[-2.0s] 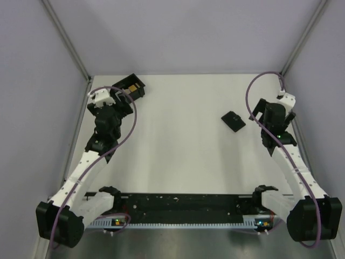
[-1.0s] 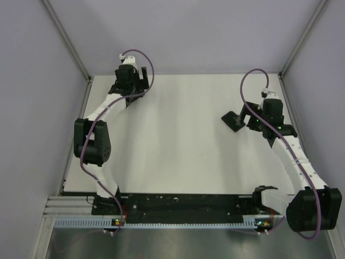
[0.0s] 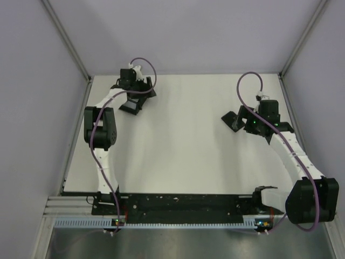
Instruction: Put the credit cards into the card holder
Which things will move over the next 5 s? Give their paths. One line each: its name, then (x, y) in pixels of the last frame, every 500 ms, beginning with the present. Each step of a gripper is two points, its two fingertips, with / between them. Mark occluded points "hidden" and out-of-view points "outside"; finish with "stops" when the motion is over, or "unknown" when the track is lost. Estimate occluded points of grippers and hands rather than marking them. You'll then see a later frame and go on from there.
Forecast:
black card tray: (137, 98) (163, 110) (181, 117) (187, 118) stops
black snap card holder wallet: (233, 121) (233, 121) (233, 121) (233, 122) (231, 125) (227, 131) hidden (198, 166) (197, 165) (194, 164) (192, 163)
silver credit card: (131, 105) (158, 117) (176, 125) (181, 126) stops
robot's left gripper: (144, 96)/(156, 95) (173, 113)/(184, 113) (193, 119)/(204, 120) (193, 115)/(205, 118) (188, 117)/(200, 121) (162, 114)/(177, 112) (128, 132)/(142, 122) (125, 130)/(138, 120) (166, 136)/(179, 139) (180, 152)/(191, 155) (183, 160)/(191, 162)
robot's right gripper: (233, 125)/(251, 129) (235, 126)/(253, 130) (238, 127)/(255, 134) (233, 116)/(248, 119) (235, 125)/(236, 125) (225, 134)/(225, 133) (207, 155)/(211, 153) (181, 163)/(194, 154) (205, 170)/(219, 171) (198, 170)/(209, 174) (193, 161)/(204, 164)

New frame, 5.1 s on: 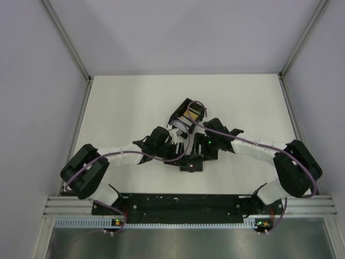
black snap card holder wallet: (191, 163) (189, 163) (188, 163) (188, 163) (187, 164) (186, 166) (186, 167) (186, 168) (187, 169) (187, 169) (183, 165)
robot's left gripper: (181, 164)/(189, 166) (169, 158)/(183, 160) (174, 157)/(186, 159) (178, 159)/(184, 161) (180, 160)/(182, 160) (181, 160)/(182, 160) (181, 161)/(182, 161) (181, 161)/(182, 161) (166, 162)/(177, 161) (169, 159)/(178, 159) (170, 162)/(175, 162)
robot's right gripper: (190, 157)/(202, 159) (194, 154)/(203, 154) (190, 160)/(195, 160) (188, 165)/(193, 165) (187, 166)/(190, 166) (185, 169)/(185, 169) (184, 171)/(184, 171) (183, 178)/(184, 178) (194, 166)/(202, 163) (194, 177)/(203, 178) (177, 155)/(185, 158)

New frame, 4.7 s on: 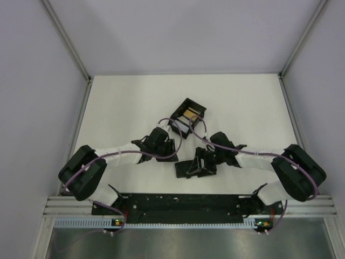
black card tray: (187, 118) (187, 118) (187, 118) (190, 119) (201, 129) (217, 141) (221, 142) (224, 143) (223, 143) (221, 141) (219, 140)
black snap card holder wallet: (187, 169) (180, 162) (178, 159) stops
silver credit card: (181, 126) (181, 126) (181, 126) (183, 126) (193, 130) (206, 140) (209, 143) (211, 144) (211, 145) (211, 145) (213, 142)
robot's left gripper: (171, 160)/(177, 160) (164, 162)/(173, 161) (160, 146)/(173, 145) (158, 148)/(172, 146) (161, 148)/(176, 146) (176, 142)/(190, 142) (193, 144)/(203, 144) (199, 150)/(206, 150) (201, 153)/(206, 153) stops
robot's right gripper: (189, 173)/(197, 175) (176, 145)/(186, 147) (192, 108)/(207, 111) (201, 113)/(215, 116) (217, 134)/(233, 135) (235, 145)/(247, 147) (231, 133)/(243, 135) (216, 136)/(224, 138) (212, 143)/(222, 145) (212, 139)/(214, 139) (214, 139)/(214, 139)

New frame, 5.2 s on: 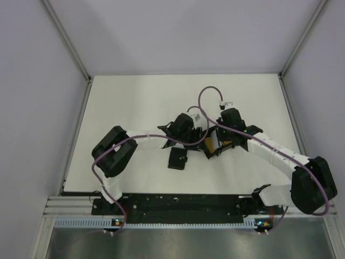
silver credit card: (215, 140) (212, 140) (210, 141) (209, 141) (207, 143) (205, 144) (204, 145) (203, 145) stops
robot's left gripper: (201, 150)/(207, 150) (200, 149)/(207, 149) (199, 150)/(206, 150) (199, 150)/(205, 150) (197, 150)/(202, 150) (197, 150)/(201, 150) (196, 150)/(201, 149) (195, 149)/(200, 149) stops
robot's right gripper: (218, 135)/(219, 135) (214, 136)/(215, 136) (209, 139)/(214, 139) (203, 143)/(210, 142) (201, 142)/(207, 142) (201, 141)/(203, 141) (200, 139)/(208, 139) (197, 140)/(203, 140) (198, 137)/(198, 138) (198, 137)/(198, 137) (197, 141)/(201, 142)

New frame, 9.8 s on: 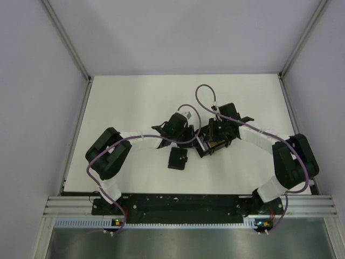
black snap card holder wallet: (178, 159) (178, 159) (178, 159) (178, 159) (178, 159) (178, 159) (178, 159) (176, 159) (175, 158) (173, 158) (170, 158)
silver credit card: (204, 142) (207, 134) (201, 136) (188, 147) (184, 153) (187, 156) (190, 158) (188, 157) (184, 155) (176, 155) (168, 157)
robot's left gripper: (194, 146)/(198, 146) (193, 146)/(198, 145) (187, 143)/(196, 143) (155, 151)/(166, 149) (145, 155)/(158, 151) (150, 155)/(163, 152) (158, 157)/(166, 156) (165, 162)/(168, 162) (167, 162)/(167, 162) (166, 161)/(166, 161) (154, 159)/(156, 159)
robot's right gripper: (204, 141)/(205, 141) (208, 141)/(208, 141) (207, 130)/(207, 130) (190, 149)/(190, 149) (179, 151)/(179, 151) (187, 153)/(187, 153) (192, 157)/(192, 157) (187, 157)/(187, 157) (184, 157)/(184, 157) (174, 155)/(174, 155) (167, 158)/(167, 158)

